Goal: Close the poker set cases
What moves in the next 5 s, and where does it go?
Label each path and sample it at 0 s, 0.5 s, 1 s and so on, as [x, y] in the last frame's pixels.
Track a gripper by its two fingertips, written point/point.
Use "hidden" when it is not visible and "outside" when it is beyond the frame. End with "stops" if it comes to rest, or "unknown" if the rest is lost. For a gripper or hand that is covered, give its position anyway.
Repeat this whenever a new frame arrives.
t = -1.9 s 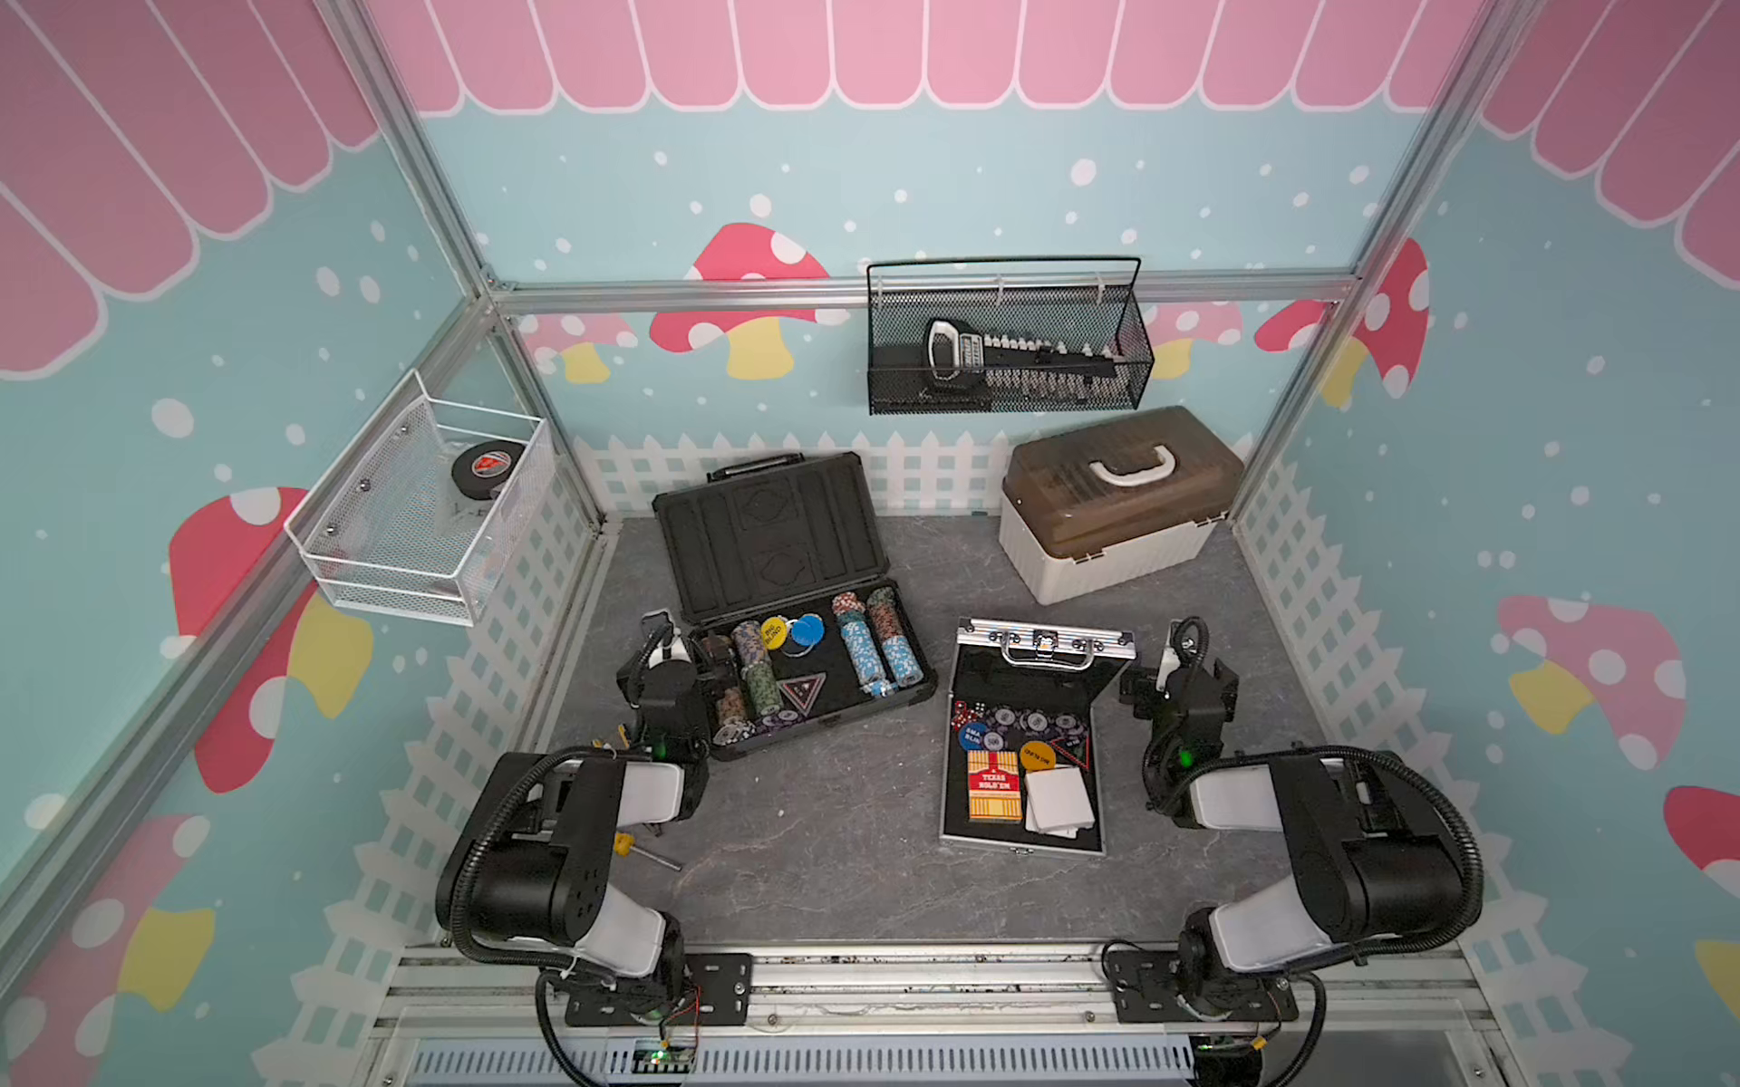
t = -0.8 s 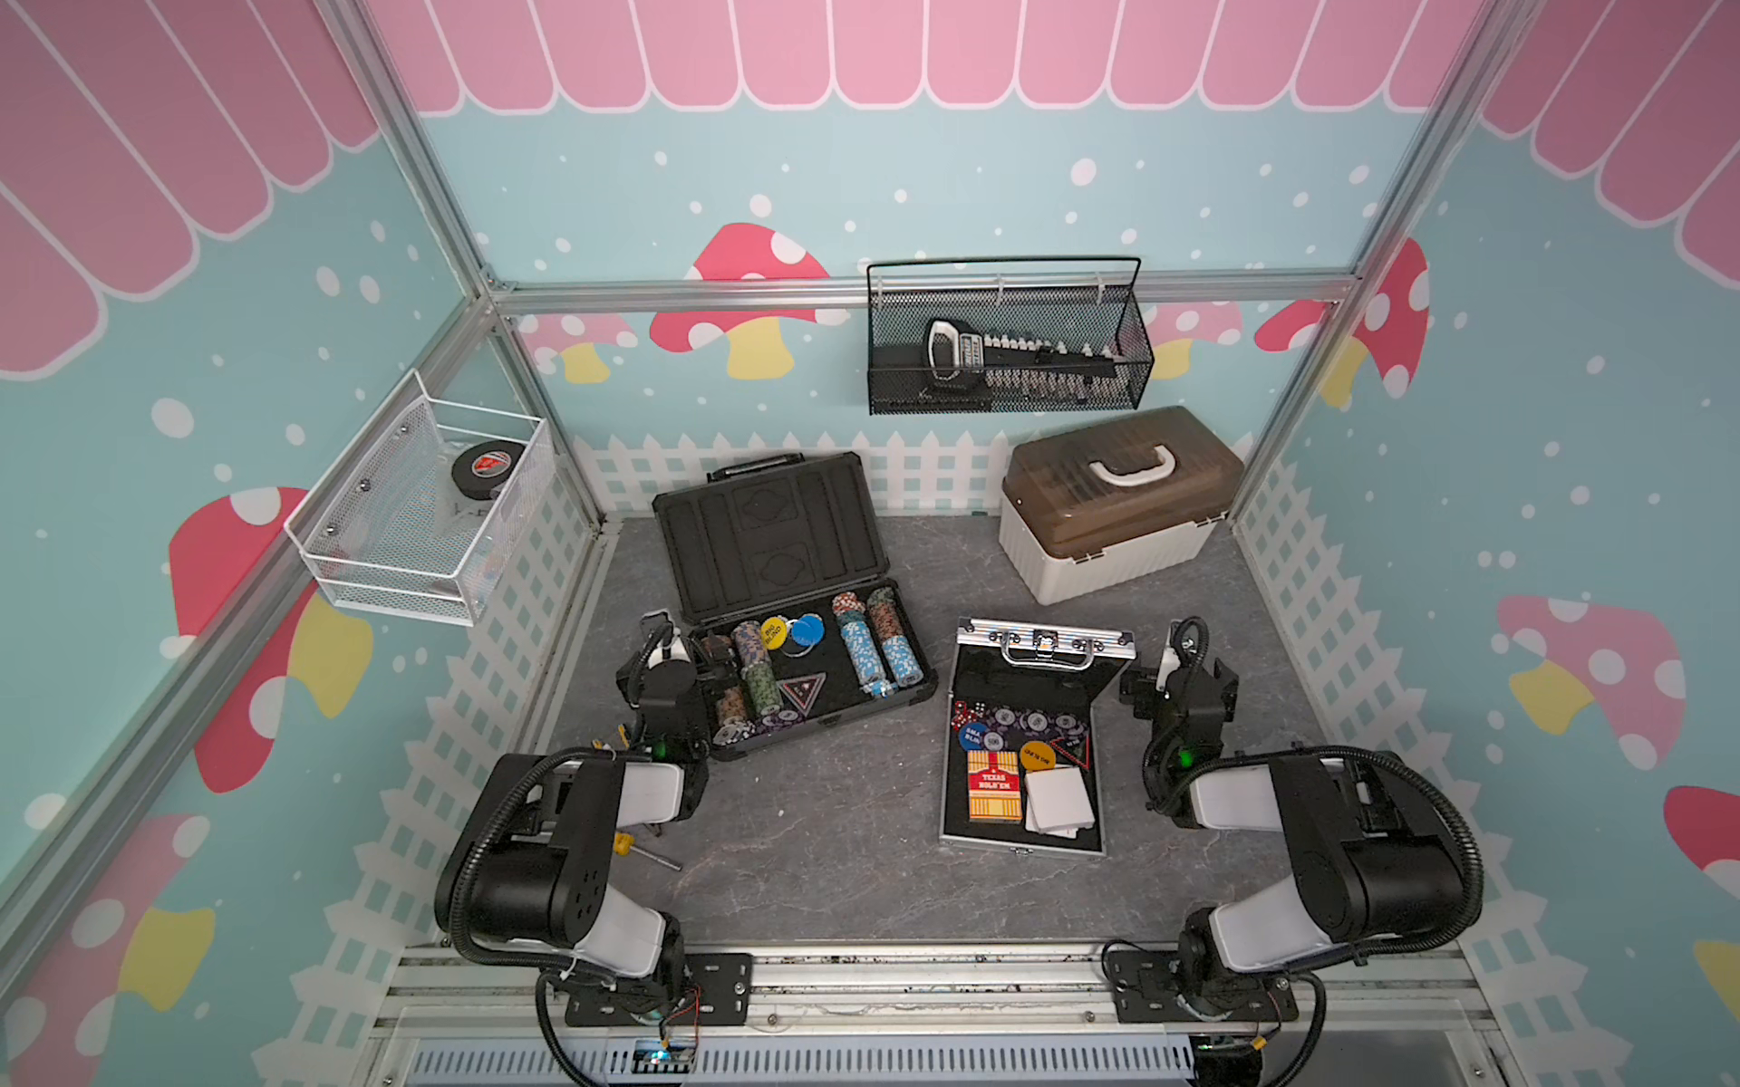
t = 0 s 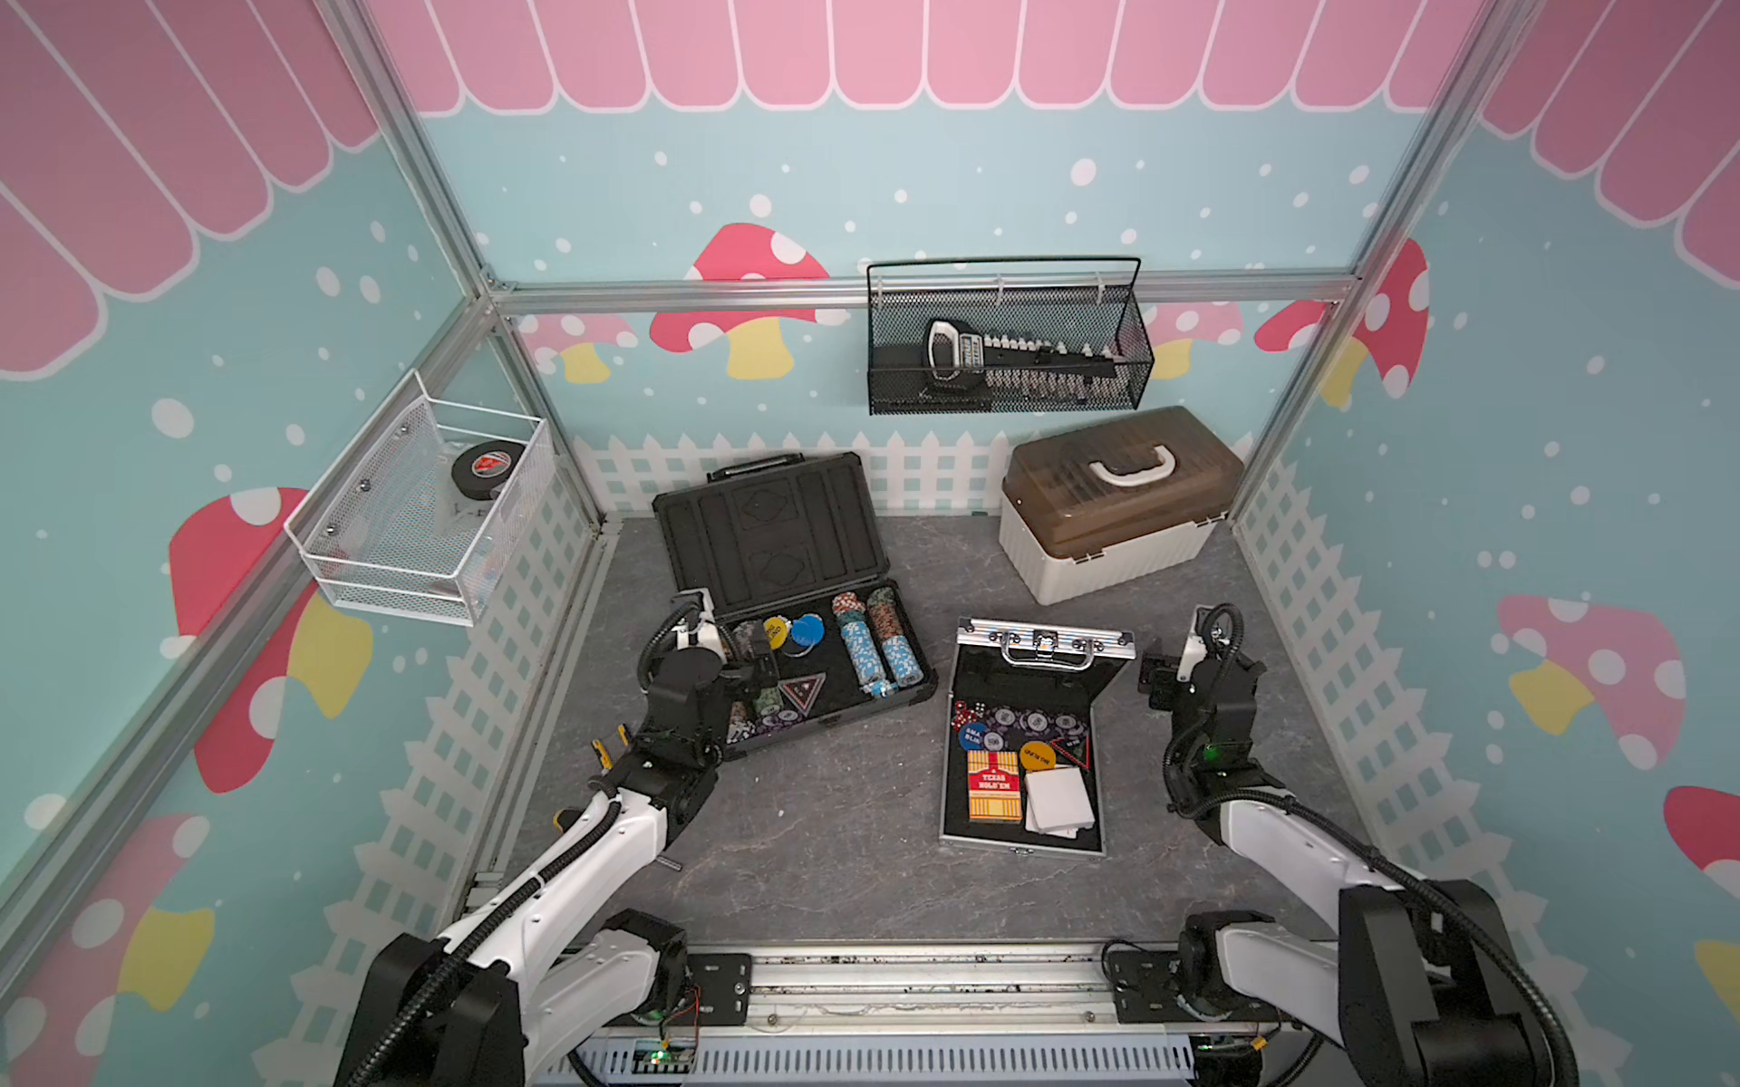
silver poker case: [1033, 736] [1033, 736] [1033, 736] [1033, 736] [1033, 736] [1033, 733] [1035, 726] [1043, 707] [1055, 676] [1060, 647] [1063, 647]
robot's left gripper: [689, 634]/[759, 626] [818, 691]/[881, 711] [892, 732]/[944, 774] [920, 765]/[965, 816] [918, 768]/[961, 823] [926, 784]/[966, 843] [926, 787]/[966, 846] [935, 769]/[977, 824] [932, 723]/[979, 766] [957, 704]/[1003, 747] [950, 710]/[996, 752]
robot's right gripper: [1161, 639]/[1224, 654] [1160, 672]/[1211, 685] [1135, 683]/[1182, 689] [1124, 690]/[1169, 694] [1109, 692]/[1152, 694] [1112, 654]/[1154, 656] [1116, 643]/[1142, 644] [1125, 643]/[1142, 644] [1124, 632]/[1135, 633] [1120, 622]/[1128, 622] [1136, 619]/[1175, 623]

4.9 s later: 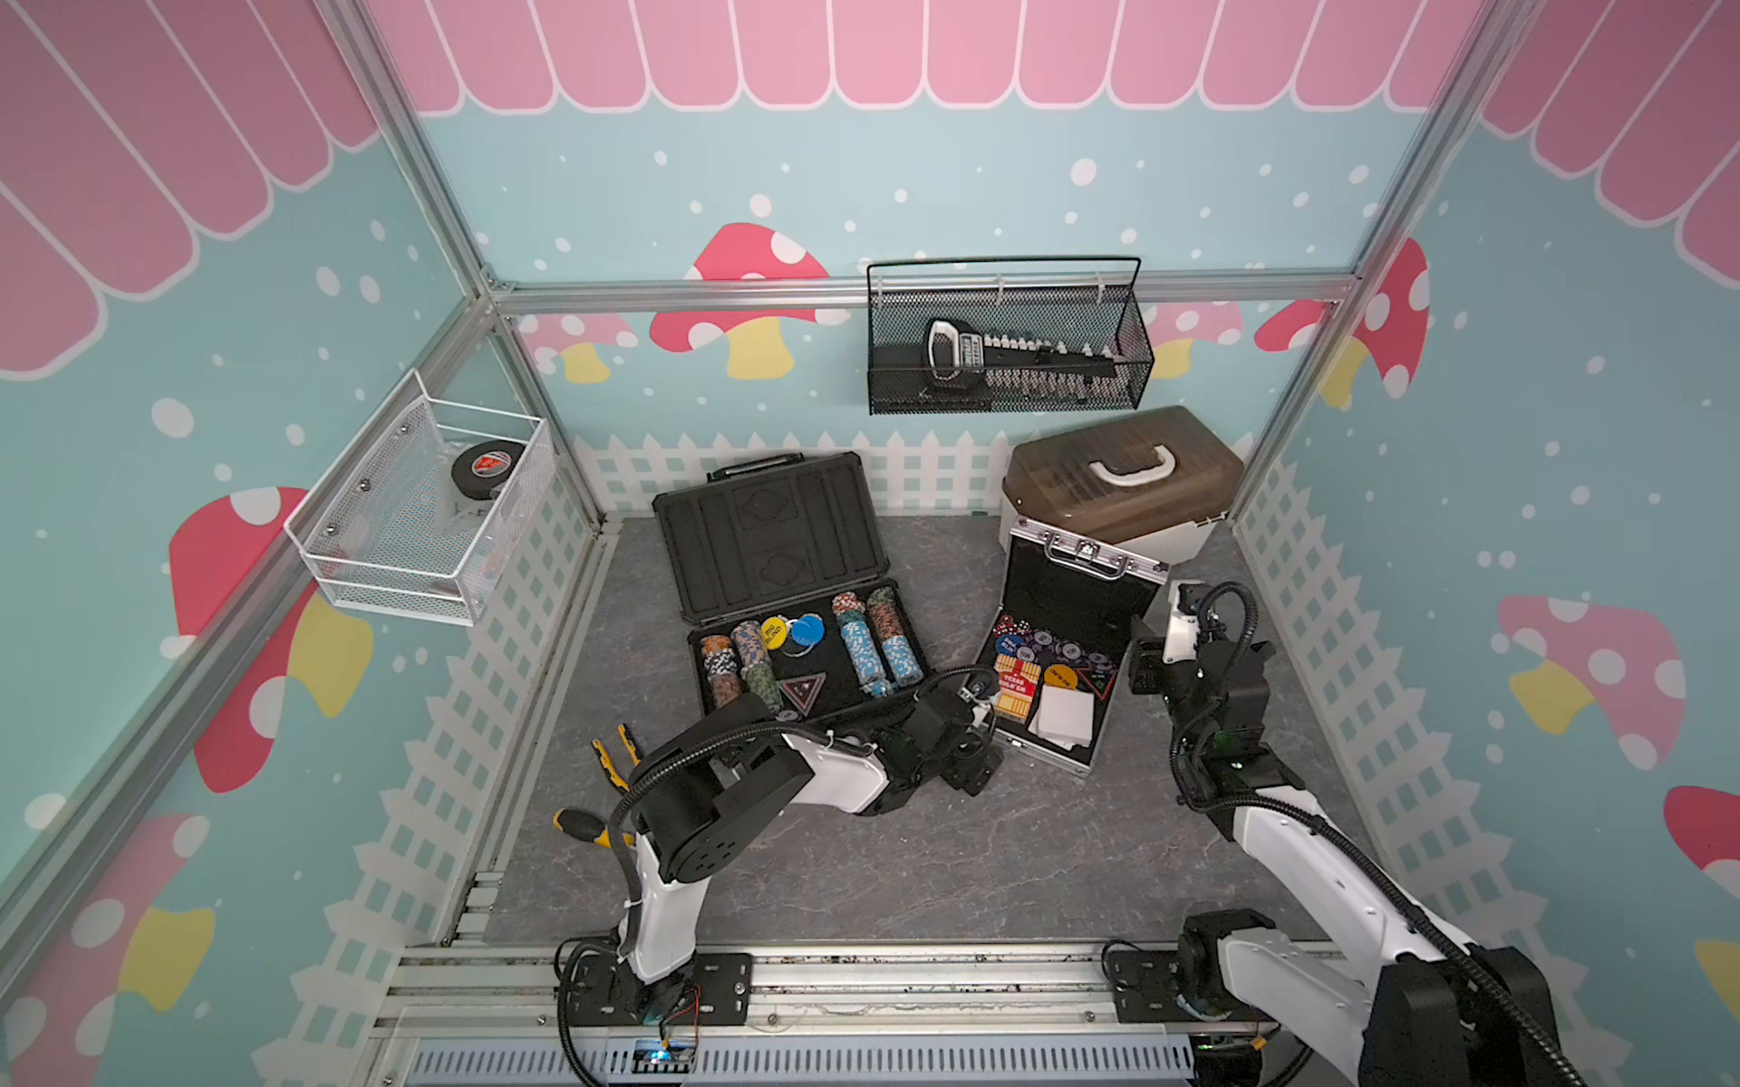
robot's left gripper: [951, 709]/[997, 751] [938, 703]/[985, 742] [937, 698]/[985, 737] [937, 696]/[985, 735] [940, 693]/[988, 732] [947, 684]/[996, 722] [956, 675]/[1004, 713] [965, 652]/[1016, 689] [959, 658]/[1009, 696] [945, 671]/[995, 708] [922, 688]/[973, 725]
robot's right gripper: [1135, 618]/[1170, 622] [1127, 610]/[1167, 613] [1141, 591]/[1175, 593] [1149, 589]/[1165, 590] [1155, 597]/[1159, 597] [1152, 631]/[1155, 631] [1131, 677]/[1136, 677] [1117, 701]/[1149, 699] [1103, 710]/[1165, 703] [1083, 723]/[1150, 710] [1072, 737]/[1136, 719]

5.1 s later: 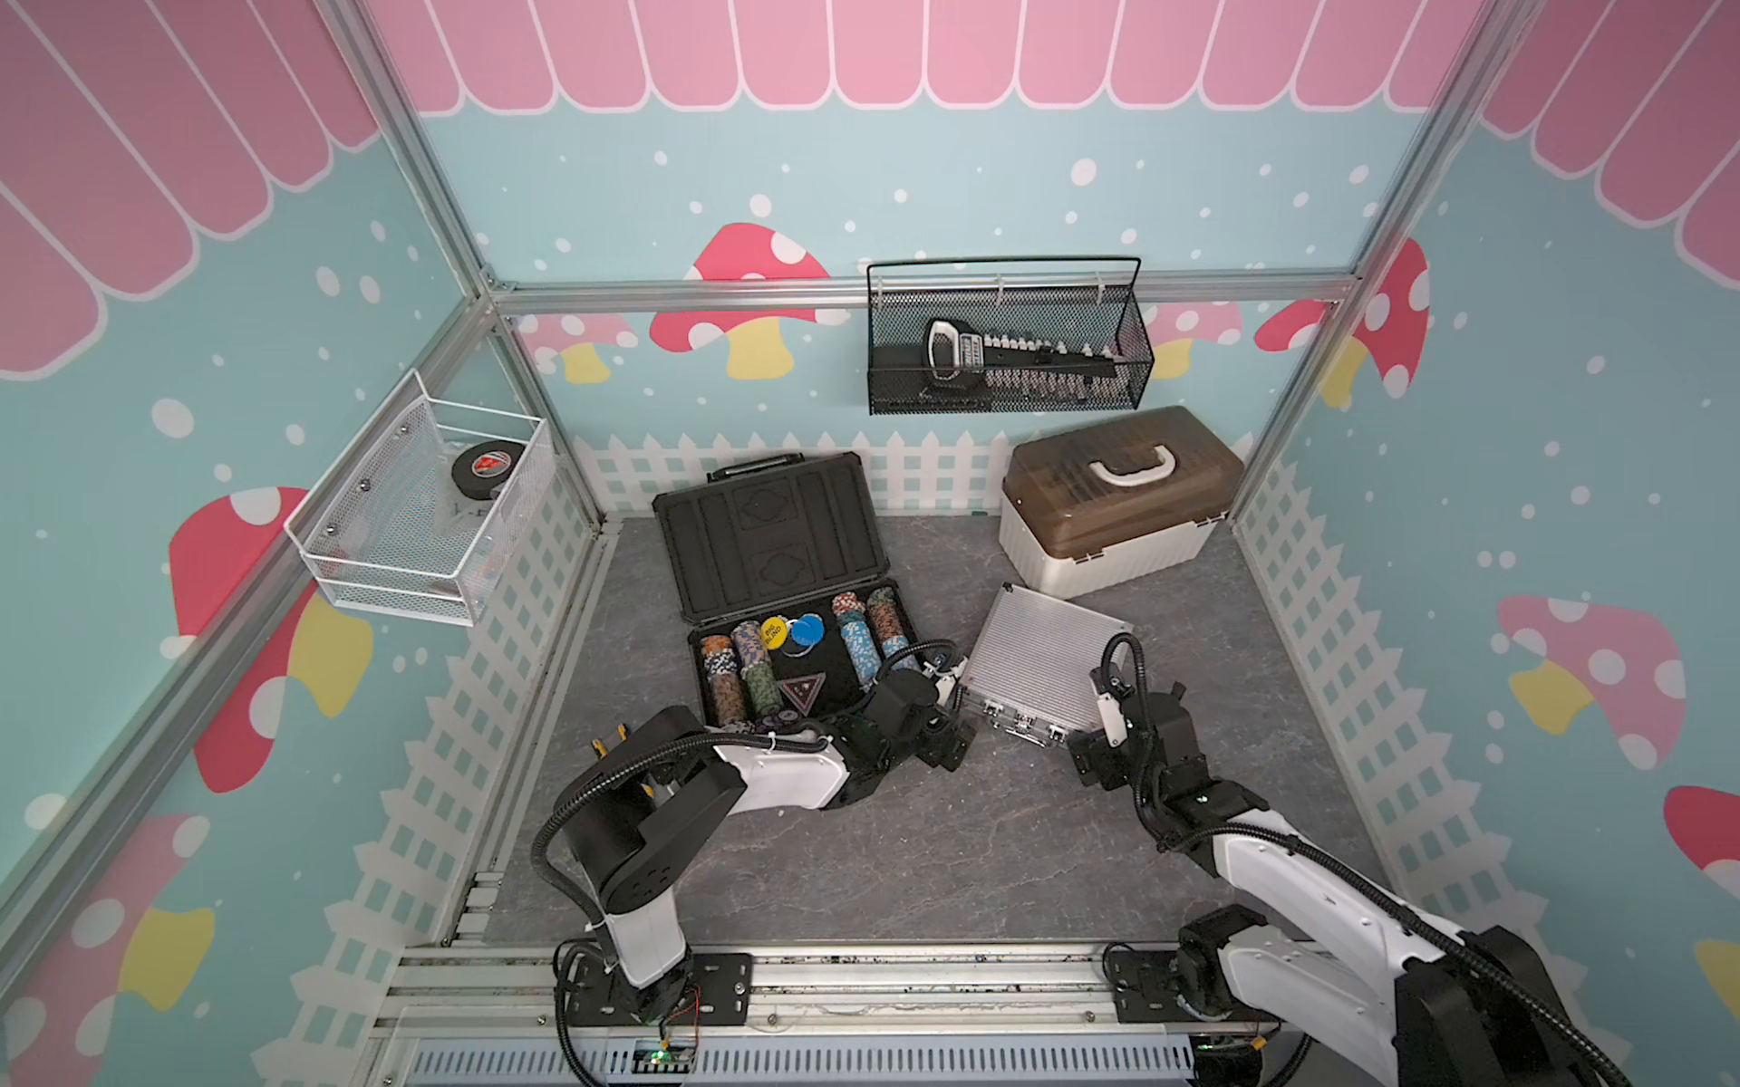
robot's left gripper: [921, 686]/[973, 722] [953, 622]/[1011, 656] [942, 622]/[997, 653] stops
robot's right gripper: [1077, 731]/[1142, 715] [1088, 652]/[1159, 650] [1056, 657]/[1121, 645] [1022, 718]/[1070, 679] [1006, 736]/[1045, 686] [1008, 732]/[1045, 682] [1007, 734]/[1043, 683] [1016, 727]/[1050, 682] [1022, 719]/[1044, 689] [1021, 711]/[1032, 695] [1017, 698]/[1022, 691]

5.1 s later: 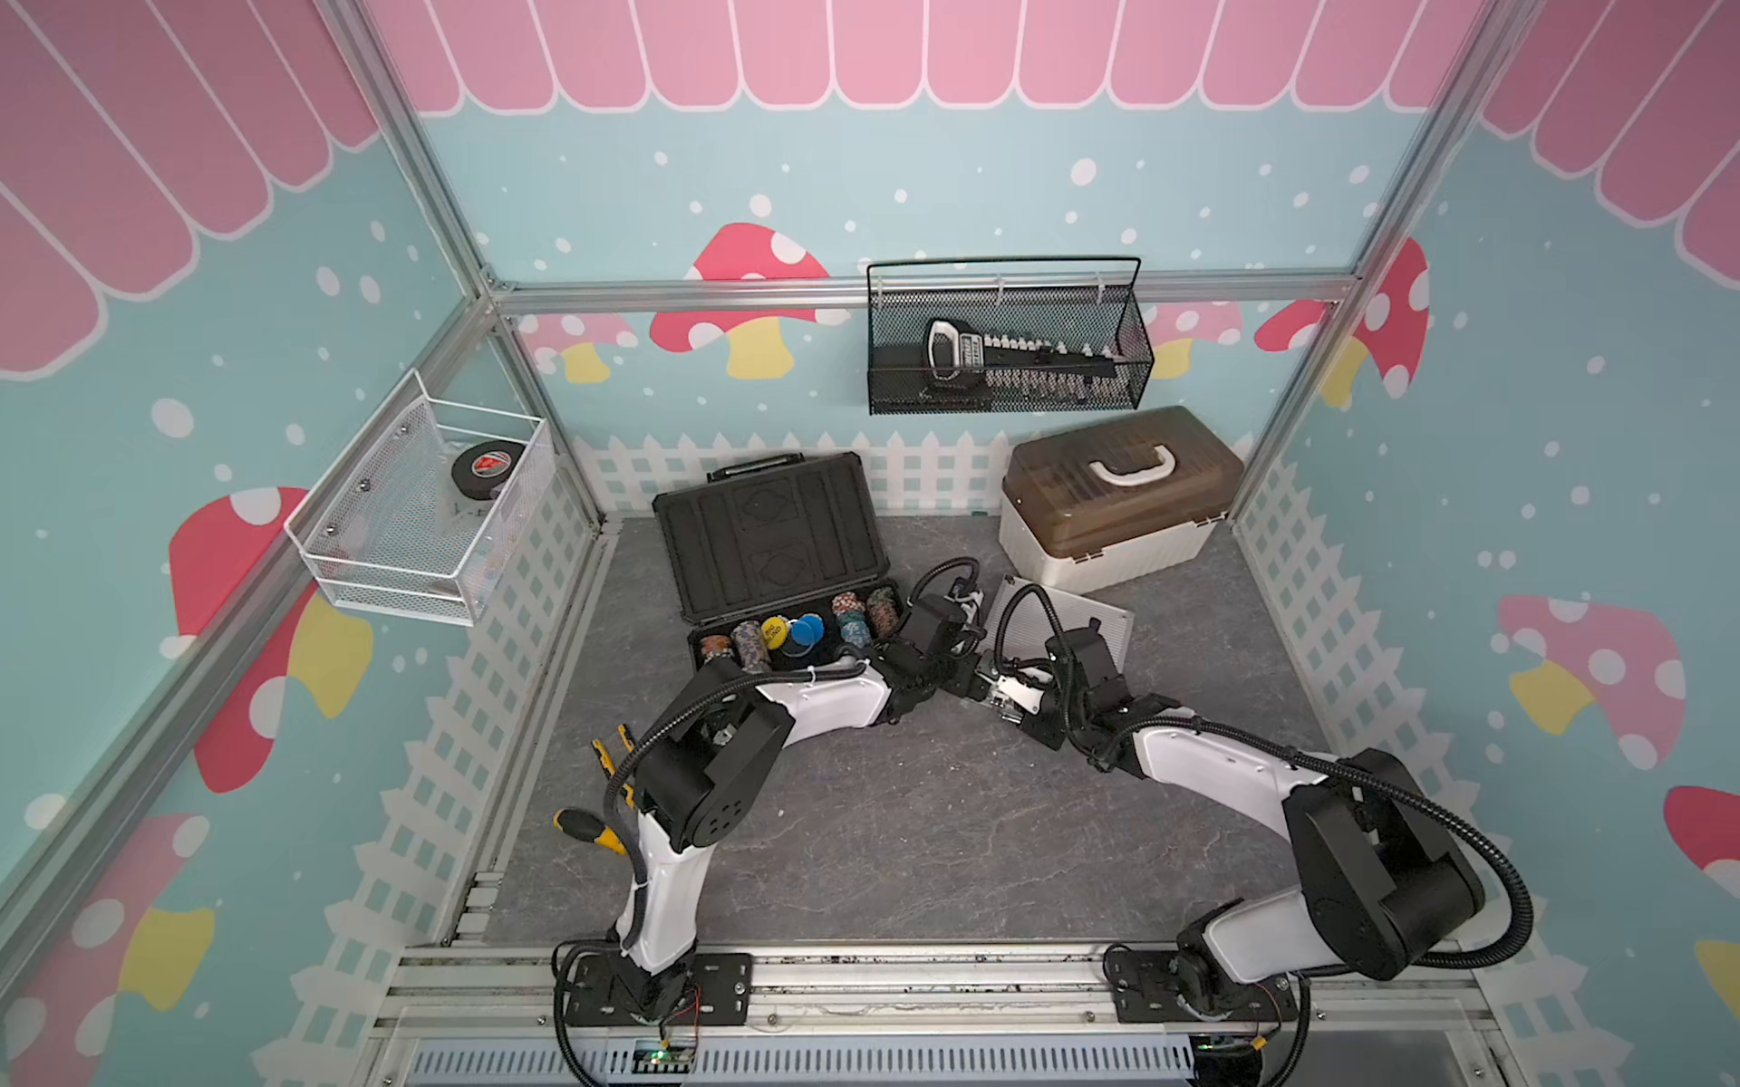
silver poker case: [1047, 660] [1047, 660] [1047, 660] [1049, 660] [1062, 661] [1089, 663] [1105, 663] stops
robot's left gripper: [940, 636]/[993, 662] [922, 627]/[979, 653] [859, 609]/[922, 619] [791, 622]/[855, 616] [764, 629]/[828, 618] [749, 639]/[814, 625] [709, 646]/[773, 622] [673, 679]/[734, 647] stops
robot's right gripper: [1018, 698]/[1023, 689] [1015, 668]/[1039, 649] [977, 638]/[1011, 621] [949, 647]/[986, 629] [977, 663]/[1017, 642] [1026, 682]/[1067, 660] [992, 650]/[1035, 632] [922, 622]/[952, 611] [903, 615]/[924, 608] [904, 620]/[910, 618] [908, 621]/[912, 620]

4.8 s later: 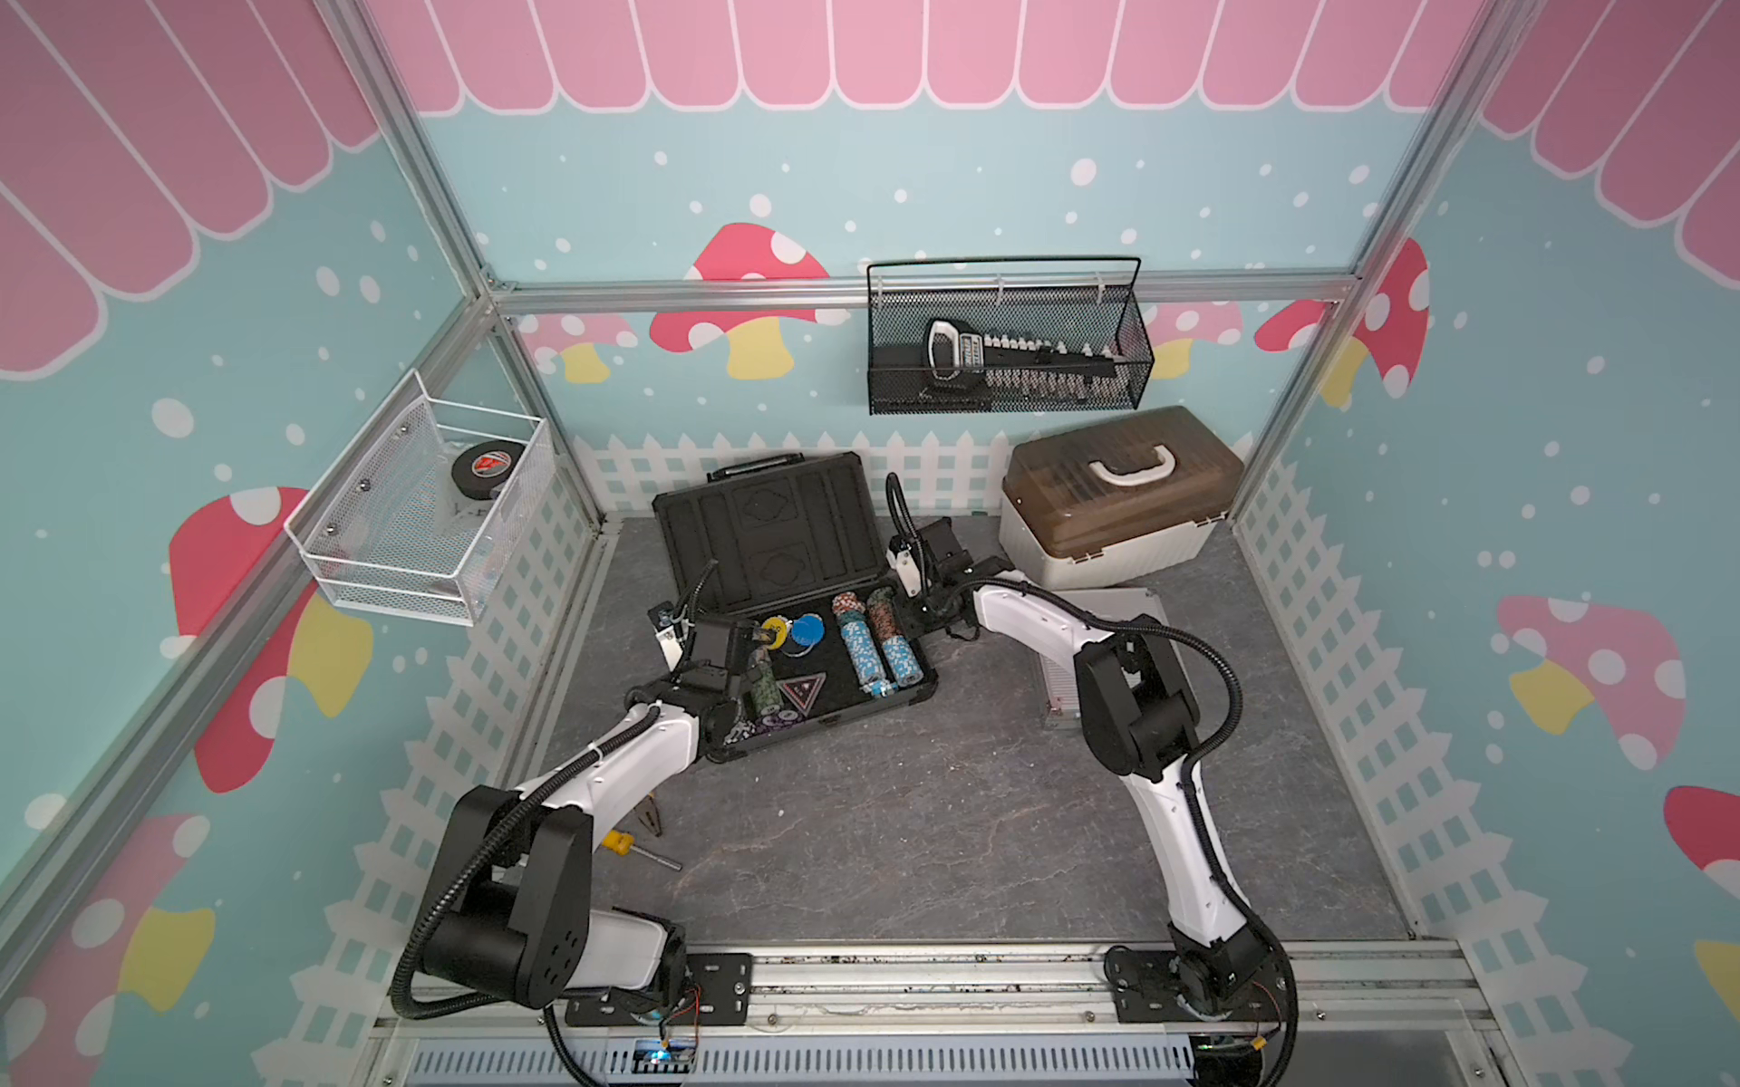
black poker case: [791, 603] [818, 613] [854, 630] [878, 644] stops
robot's left gripper: [667, 687]/[727, 654] [670, 686]/[730, 653] [674, 685]/[733, 653] [678, 684]/[738, 652] [682, 682]/[742, 652] [708, 683]/[768, 657] [731, 671]/[791, 651] [738, 675]/[800, 660] [768, 695]/[833, 696] [767, 723]/[835, 727] [737, 750]/[807, 742]
robot's right gripper: [906, 620]/[910, 619] [919, 626]/[923, 625] [973, 649]/[974, 648] [1004, 693]/[1014, 692] [1003, 680]/[1023, 677] [985, 583]/[1009, 579] [951, 550]/[983, 545] [948, 524]/[975, 520] [960, 526]/[967, 525] [968, 525]/[974, 525] [982, 540]/[988, 539]

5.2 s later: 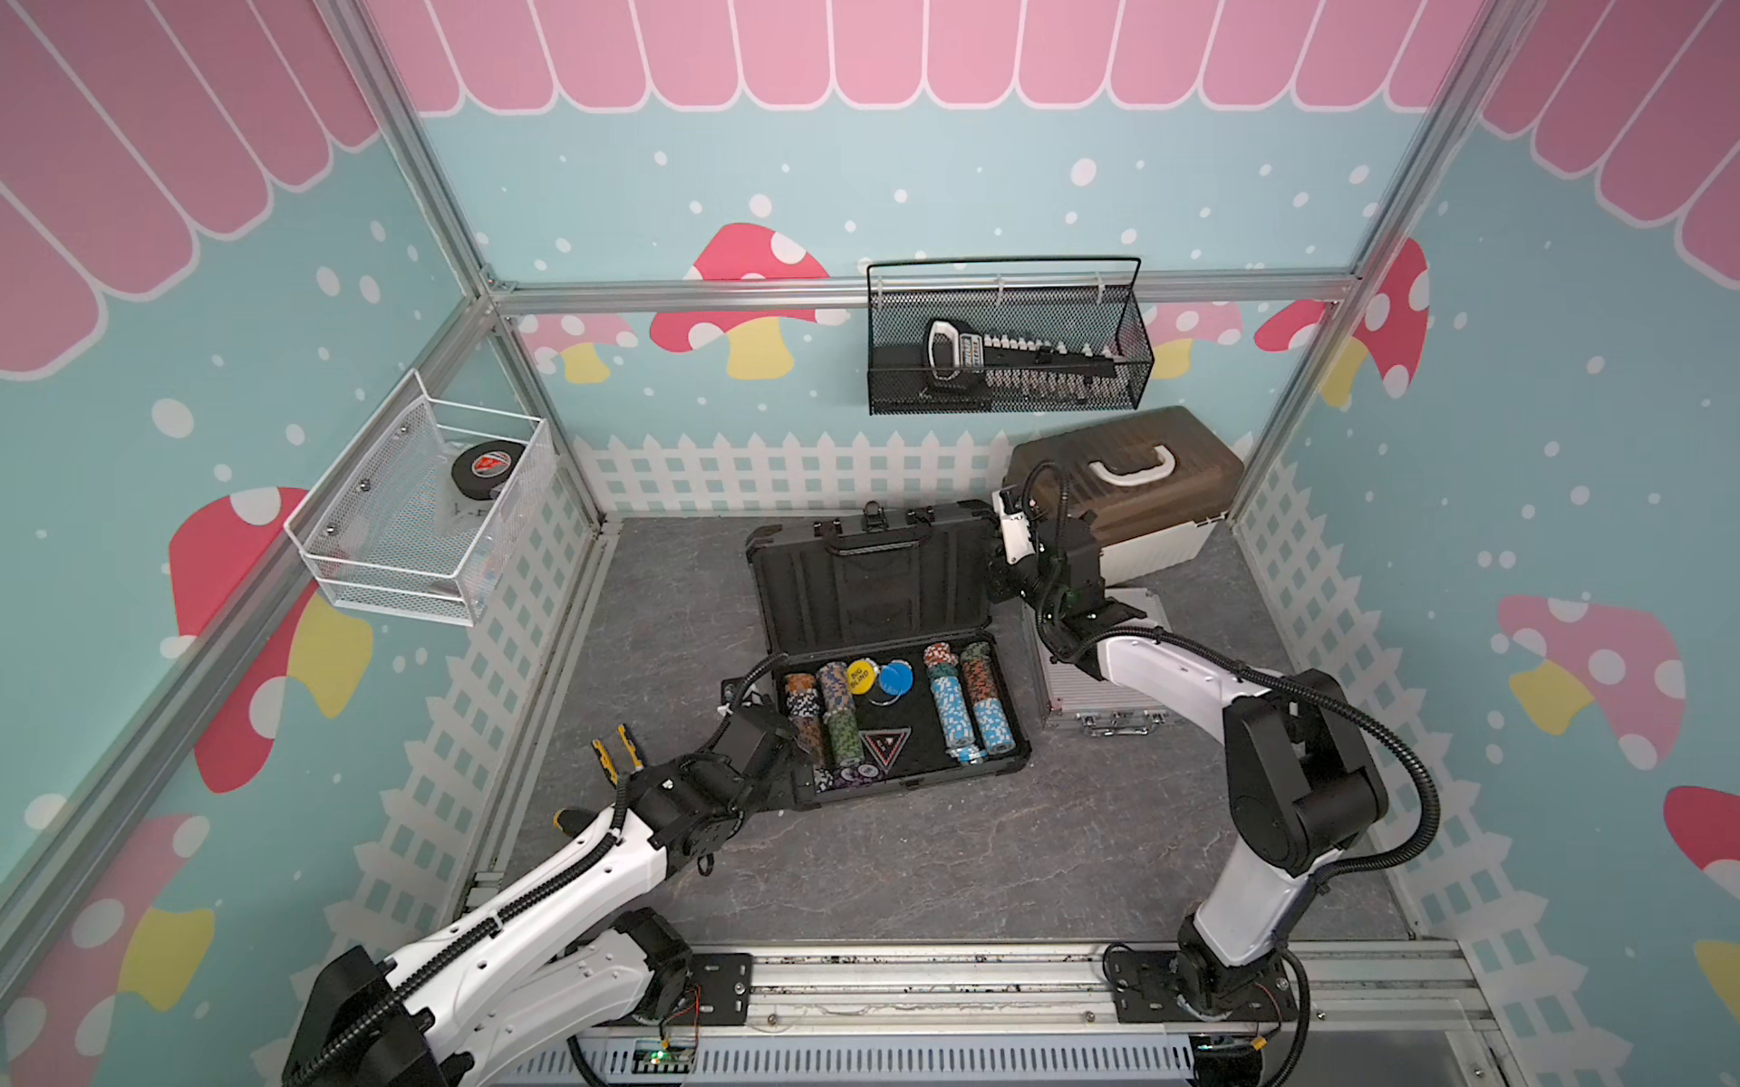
robot's left gripper: [732, 769]/[803, 761] [752, 799]/[822, 799] [758, 802]/[828, 806] [783, 793]/[851, 802] [793, 777]/[859, 785] [799, 729]/[861, 730] [806, 728]/[872, 735] [802, 674]/[873, 678] [793, 655]/[861, 652] [798, 645]/[865, 641] [802, 644]/[869, 641]
robot's right gripper: [985, 545]/[990, 544] [990, 555]/[996, 553] [992, 561]/[997, 560] [992, 562]/[997, 561] [996, 558]/[1001, 557] [987, 589]/[987, 589] [983, 609]/[983, 609] [990, 648]/[990, 648] [990, 655]/[991, 654] [989, 666]/[997, 663] [958, 674]/[975, 669]

